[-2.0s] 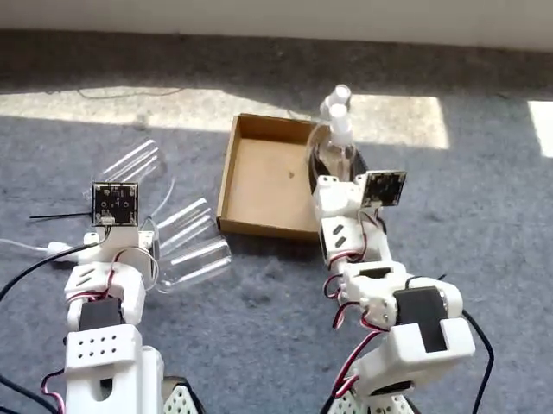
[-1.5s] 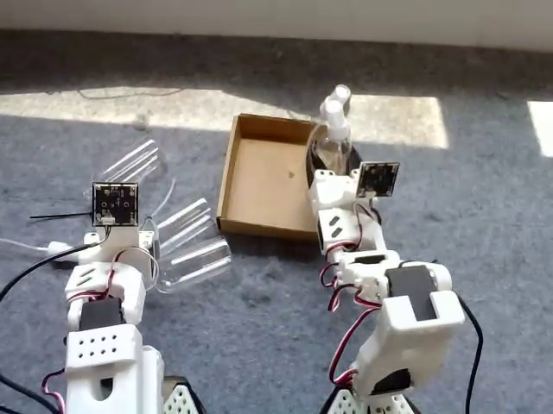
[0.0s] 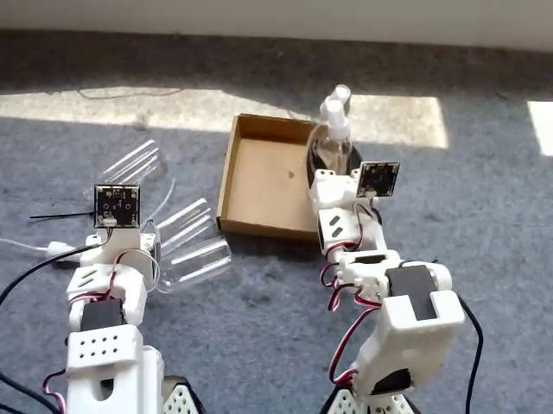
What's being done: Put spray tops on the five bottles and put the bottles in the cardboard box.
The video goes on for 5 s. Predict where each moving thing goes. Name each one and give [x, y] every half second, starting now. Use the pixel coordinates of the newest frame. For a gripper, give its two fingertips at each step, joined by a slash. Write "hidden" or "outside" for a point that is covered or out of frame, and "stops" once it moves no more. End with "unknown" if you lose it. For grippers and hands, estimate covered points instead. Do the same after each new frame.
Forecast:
clear bottle with spray top: [333, 150] [334, 150] [332, 150] [333, 151] [334, 161] [333, 162] [330, 165] stops
left gripper: [112, 229]/[124, 229] [112, 229]/[124, 229] [112, 229]/[124, 229] [112, 229]/[124, 229] [112, 229]/[124, 229] [112, 229]/[124, 229] [112, 229]/[124, 229] [112, 229]/[124, 229] [112, 228]/[124, 228] [99, 222]/[111, 221] [50, 212]/[66, 210]
right gripper: [311, 143]/[352, 144] [314, 141]/[355, 144] [312, 142]/[353, 143] [313, 142]/[354, 140] [314, 141]/[357, 138] [314, 141]/[357, 137] [314, 133]/[359, 129] [318, 97]/[366, 95] [319, 85]/[369, 82] [306, 145]/[359, 139] [300, 226]/[349, 207]

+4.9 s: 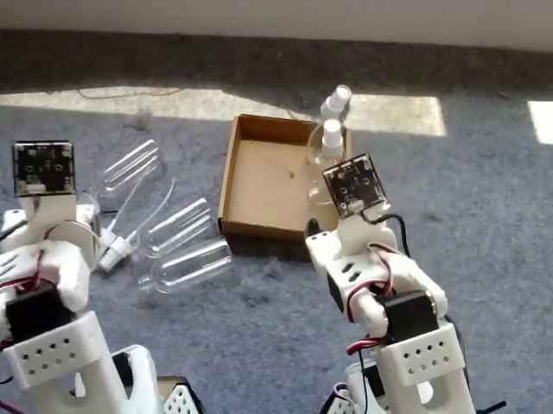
clear plastic bottle: [188, 267] [188, 267] [188, 267] [188, 268] [187, 270] [247, 253] [398, 207] [452, 233] [454, 246] [454, 246] hidden
left gripper: [50, 212]/[66, 210] outside outside outside outside outside outside [64, 236]/[88, 243] [87, 257]/[110, 262] [104, 267]/[127, 271] [107, 269]/[130, 272]
right gripper: [313, 219]/[365, 203] [250, 252]/[287, 224] [187, 285]/[209, 246] [176, 290]/[192, 252] [178, 288]/[191, 254] [238, 269]/[256, 245] [384, 224]/[421, 218] [439, 249]/[475, 251] [440, 260]/[475, 263] [442, 256]/[476, 253] [436, 246]/[469, 244]

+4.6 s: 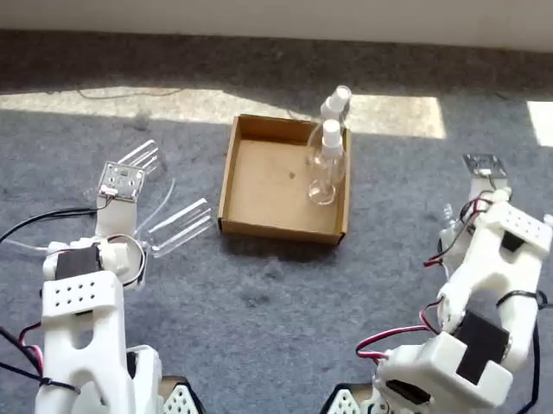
clear plastic bottle: [455, 246] hidden hidden hidden hidden hidden hidden hidden hidden hidden [413, 257]
left gripper: [107, 268]/[130, 272] [107, 269]/[130, 272] [107, 269]/[130, 273] [107, 269]/[130, 273] [97, 263]/[121, 266] [72, 248]/[101, 251] [56, 238]/[86, 245] [54, 237]/[80, 253] [52, 236]/[74, 261] [61, 245]/[74, 261] [39, 236]/[51, 250]
right gripper: [443, 254]/[477, 251] [434, 244]/[467, 243] [424, 233]/[457, 235] [423, 237]/[455, 239] [425, 236]/[459, 240] [435, 230]/[469, 236] [432, 231]/[467, 235] [409, 244]/[446, 242] [387, 257]/[425, 248] [387, 257]/[425, 248] [377, 254]/[415, 247]

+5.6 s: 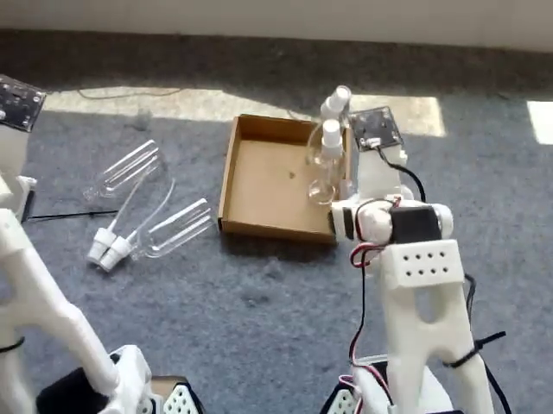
clear plastic bottle: [366, 233] [338, 238] [310, 243] [288, 247] [289, 246] [291, 246] [297, 246] [303, 244] [305, 237] stops
white spray top with tube: hidden hidden hidden [275, 125] [290, 138] [304, 150] [311, 171] [310, 189] stops
left gripper: [2, 211]/[19, 218] [96, 169]/[120, 178] [190, 127]/[221, 138] [269, 96]/[305, 109] [285, 109]/[317, 122] [302, 122]/[329, 135] [307, 148]/[331, 161] [303, 172]/[326, 184] [289, 172]/[319, 190] [287, 141]/[324, 161] [285, 140]/[314, 154]
right gripper: [337, 226]/[380, 220] [310, 231]/[351, 219] [284, 235]/[323, 217] [263, 239]/[300, 217] [264, 241]/[301, 217] [266, 242]/[301, 217] [274, 242]/[311, 218] [282, 241]/[320, 217] [279, 229]/[318, 205] [278, 226]/[317, 201] [277, 221]/[317, 202]

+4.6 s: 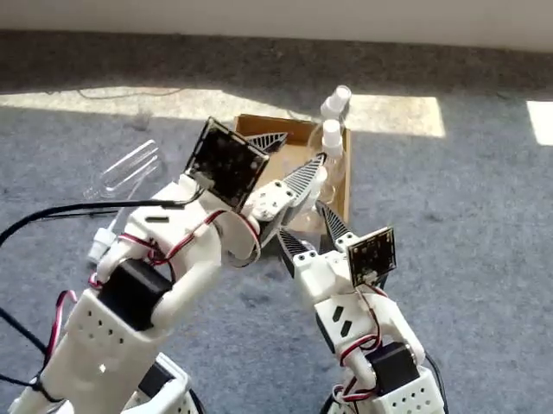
clear plastic bottle: [307, 235] [305, 235] [312, 231] [318, 219] [322, 206] [326, 192] [330, 197] [331, 200] [330, 202] stops
white spray top with tube: [312, 189] [307, 190] [312, 190] [319, 179] [326, 166] [334, 154] [339, 158] [340, 161] [337, 164] [335, 166] [332, 167]
left gripper: [288, 134]/[326, 154] [284, 142]/[311, 154] [285, 149]/[305, 161] [253, 165]/[276, 175] [213, 183]/[241, 192] [172, 201]/[206, 209] stops
right gripper: [278, 226]/[317, 201] [277, 220]/[317, 202] [286, 212]/[327, 198] [293, 198]/[335, 187] [298, 183]/[341, 174] [303, 168]/[347, 161] [309, 173]/[350, 167] [310, 177]/[350, 171] [308, 179]/[347, 173] [307, 182]/[345, 177] [305, 184]/[343, 178]

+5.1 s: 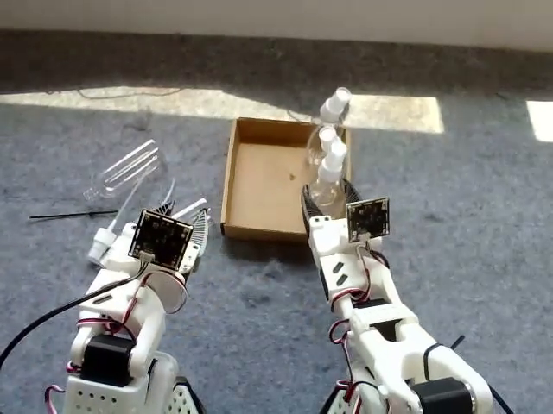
white spray top with tube: [332, 167] [334, 166] [336, 165] [340, 169] [346, 180] stops
left gripper: [175, 201]/[206, 209] [175, 201]/[206, 209] [175, 201]/[206, 209] [175, 201]/[206, 209] [175, 201]/[206, 209] [175, 201]/[206, 209] [175, 201]/[206, 209] [137, 200]/[173, 205] [73, 197]/[117, 200] outside outside
right gripper: [305, 185]/[343, 179] [307, 184]/[345, 178] [310, 184]/[348, 177] [312, 184]/[353, 177] [314, 183]/[363, 177] [322, 171]/[373, 165] [328, 149]/[380, 142] [298, 154]/[351, 142] [247, 179]/[299, 157] [203, 222]/[240, 191] [161, 269]/[180, 229]

